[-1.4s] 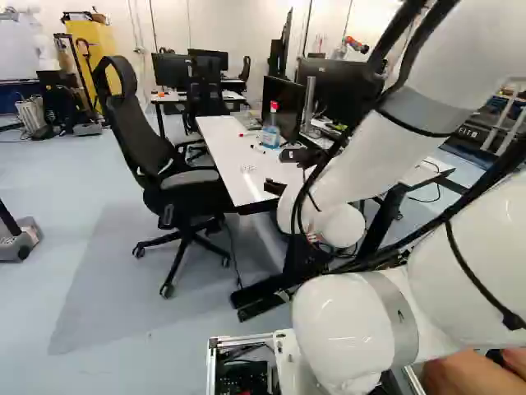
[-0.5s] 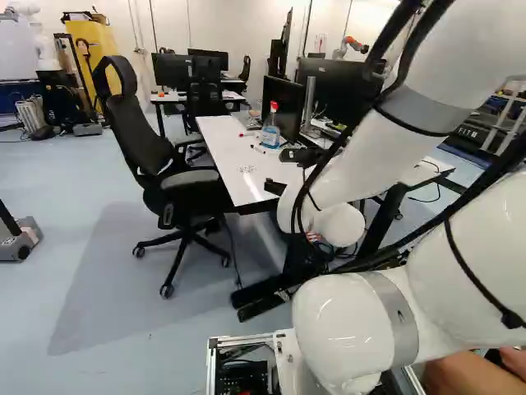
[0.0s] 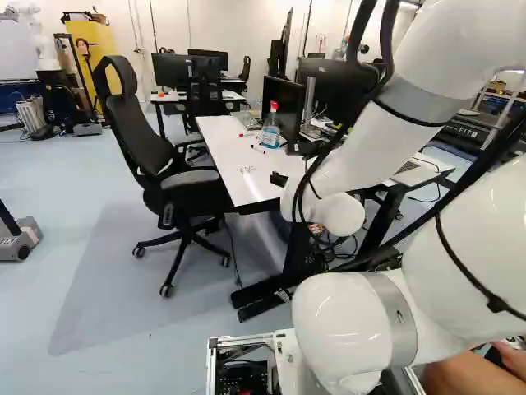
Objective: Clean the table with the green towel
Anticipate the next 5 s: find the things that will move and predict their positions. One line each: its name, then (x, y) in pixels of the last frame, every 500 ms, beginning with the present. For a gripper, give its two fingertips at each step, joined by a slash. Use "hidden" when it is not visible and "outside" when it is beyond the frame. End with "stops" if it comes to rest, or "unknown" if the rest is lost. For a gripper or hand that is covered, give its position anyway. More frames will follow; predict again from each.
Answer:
robot's right gripper: (276, 174)/(312, 174) (287, 161)/(322, 164) (297, 152)/(331, 155) (304, 150)/(337, 154) (310, 152)/(341, 157) (315, 155)/(346, 160) (318, 156)/(348, 160) (316, 160)/(346, 164) (315, 163)/(344, 168) (312, 166)/(341, 170) (311, 168)/(340, 172)

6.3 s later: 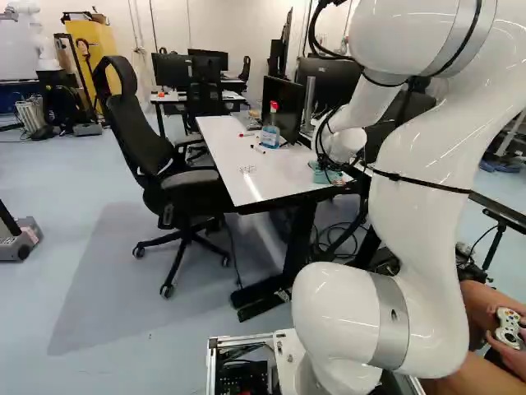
green towel: (325, 172) (324, 168) (316, 159) (306, 157) (296, 155) (286, 153) (279, 152) (271, 152) (268, 156) (265, 161) (265, 162)
robot's right gripper: (322, 171)/(327, 172) (321, 164)/(326, 165) (313, 155)/(318, 155) (303, 151)/(308, 151) (292, 150)/(298, 151) (281, 149)/(286, 149) (273, 148)/(278, 148) (269, 148)/(274, 148) (264, 153)/(269, 153) (263, 158)/(268, 158) (263, 158)/(268, 158)

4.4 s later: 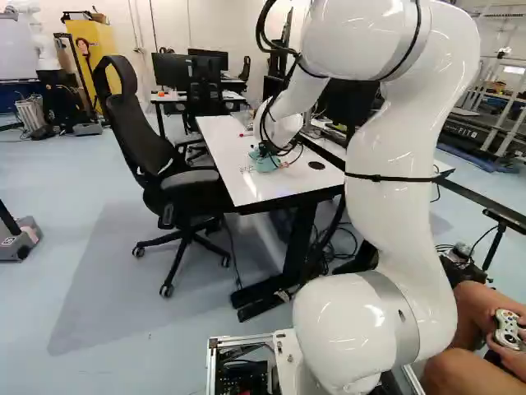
green towel: (265, 160) (265, 162) (265, 163) (265, 164) (265, 164) (265, 165) (263, 165) (259, 164) (254, 164) (244, 166) (239, 169)
robot's right gripper: (263, 157)/(268, 157) (263, 158)/(268, 158) (263, 159)/(268, 159) (263, 161)/(268, 160) (264, 162)/(268, 162) (264, 164)/(268, 163) (264, 164)/(268, 164) (261, 163)/(266, 163) (251, 162)/(255, 162) (240, 164)/(245, 163) (235, 168)/(240, 167)

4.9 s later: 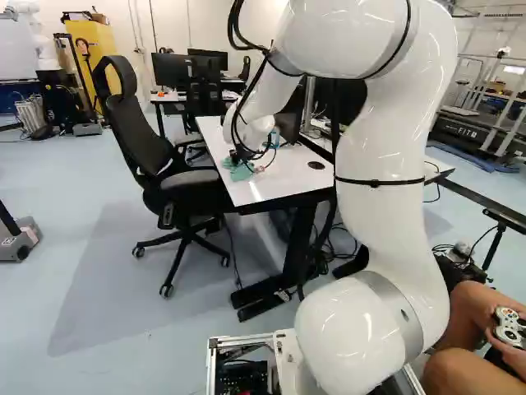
green towel: (238, 169) (244, 172) (253, 174) (256, 171) (253, 167) (246, 164) (238, 166) (236, 170) (245, 174) (256, 174) (257, 174)
robot's right gripper: (235, 167)/(240, 166) (240, 171)/(245, 170) (251, 172)/(256, 172) (259, 170)/(264, 170) (253, 165)/(258, 164) (244, 162)/(248, 162) (234, 164)/(239, 163) (234, 169)/(239, 168) (244, 172)/(249, 172) (254, 173)/(259, 172) (254, 170)/(260, 169)

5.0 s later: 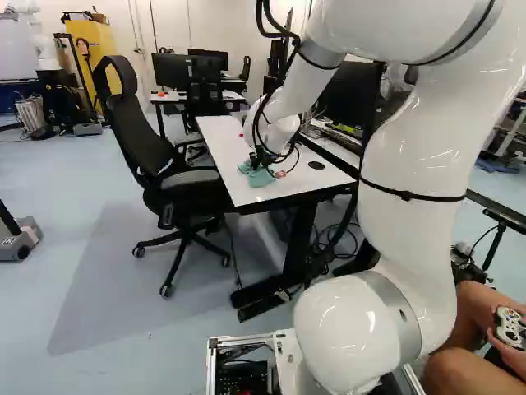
green towel: (257, 174) (254, 177) (252, 181) (252, 184) (256, 176) (262, 167) (265, 162) (265, 161) (265, 164) stops
robot's right gripper: (254, 170)/(260, 169) (252, 173)/(257, 172) (248, 180)/(254, 179) (248, 181)/(254, 180) (253, 174)/(259, 173) (259, 163)/(265, 163) (264, 158)/(269, 157) (263, 159)/(268, 158) (263, 160)/(268, 159) (263, 161)/(268, 160) (263, 165)/(268, 164)

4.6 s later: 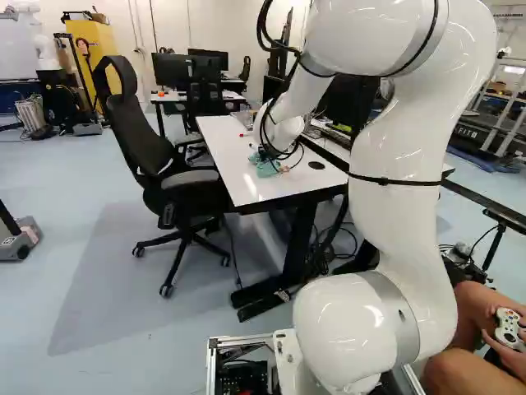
green towel: (265, 165) (265, 166) (265, 167) (264, 168) (258, 168) (251, 167) (245, 168) (242, 171) (251, 174) (262, 174) (270, 172)
robot's right gripper: (263, 161)/(268, 161) (263, 166)/(268, 165) (264, 167)/(268, 167) (264, 167)/(268, 167) (262, 166)/(266, 165) (252, 164)/(256, 164) (241, 165)/(246, 164) (239, 170)/(244, 169) (249, 173)/(254, 172) (260, 173)/(265, 173) (269, 171)/(274, 170)

